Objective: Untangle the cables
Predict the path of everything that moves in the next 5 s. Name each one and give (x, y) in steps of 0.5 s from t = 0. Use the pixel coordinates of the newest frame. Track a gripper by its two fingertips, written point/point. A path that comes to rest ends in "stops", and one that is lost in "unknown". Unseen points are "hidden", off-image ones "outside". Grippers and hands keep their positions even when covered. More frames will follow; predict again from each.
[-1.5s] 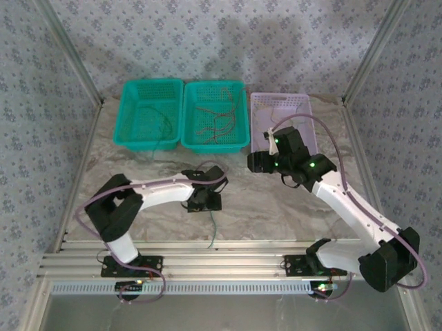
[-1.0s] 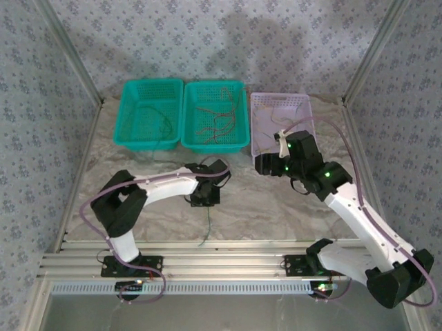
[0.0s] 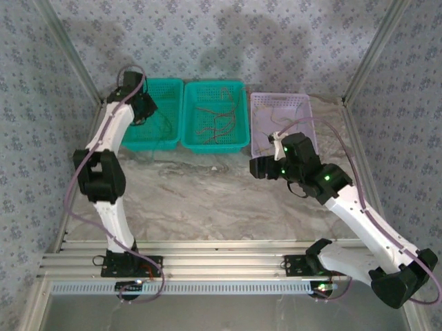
robot's left gripper: (147, 113)/(147, 113) (148, 116)/(154, 111) (141, 118)/(160, 105) (149, 173)/(167, 162) (145, 162)/(164, 152) (146, 158)/(158, 152) (151, 153)/(151, 153) (150, 139)/(150, 139) (155, 125)/(155, 124) (151, 136)/(162, 129) (138, 111)/(159, 98)
robot's right gripper: (252, 163)/(270, 160) (252, 171)/(270, 166) (252, 172)/(270, 167) (250, 174)/(268, 168) (245, 173)/(264, 167) (243, 174)/(261, 168) (243, 174)/(261, 168) (243, 174)/(261, 168) (245, 174)/(263, 168) stops

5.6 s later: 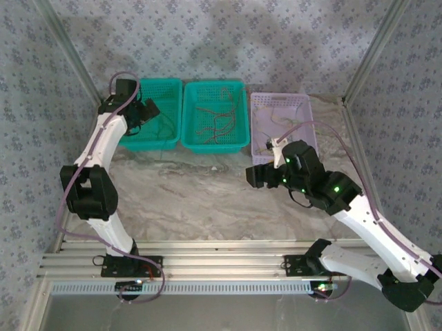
robot's left gripper: (132, 126)/(152, 112) (149, 168)/(168, 156) (157, 155)/(164, 151) (158, 147)/(158, 147) (158, 140)/(158, 140) (165, 154)/(165, 154) (163, 132)/(163, 132) (156, 128)/(156, 128) (152, 132)/(159, 128) (147, 129)/(161, 122) (135, 120)/(155, 110)

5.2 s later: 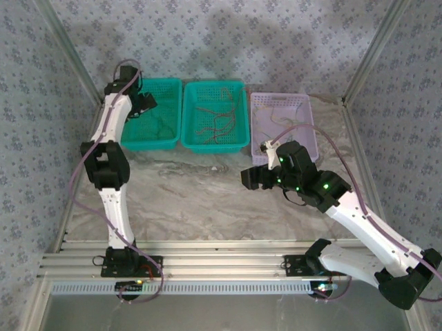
robot's left gripper: (128, 118)/(149, 106) (112, 105)/(133, 92) (113, 124)/(136, 116) (117, 127)/(141, 118) (123, 130)/(148, 121) (127, 137)/(150, 127) (124, 136)/(147, 125) (124, 144)/(147, 132) (117, 137)/(141, 124) (120, 140)/(143, 127) (121, 140)/(143, 127)
robot's right gripper: (243, 174)/(262, 168) (242, 174)/(261, 169) (237, 175)/(255, 168) (229, 173)/(247, 166) (220, 166)/(237, 158) (180, 139)/(194, 131) (159, 136)/(170, 127) (159, 111)/(159, 111) (158, 111)/(159, 111) (152, 128)/(164, 122) (147, 114)/(165, 103)

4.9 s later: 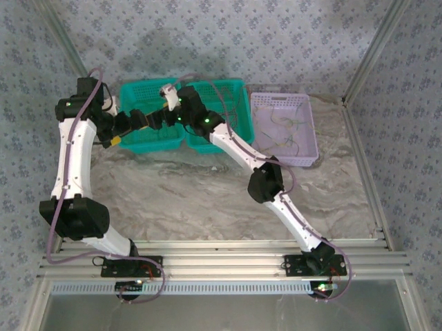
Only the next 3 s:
robot's left gripper: (121, 140)/(143, 127) (121, 140)/(143, 126) (117, 150)/(141, 138) (119, 173)/(143, 164) (111, 172)/(135, 161) (114, 172)/(137, 164) (123, 164)/(146, 159)
robot's right gripper: (147, 117)/(164, 107) (164, 121)/(182, 114) (204, 113)/(228, 98) (301, 150)/(327, 155) stops

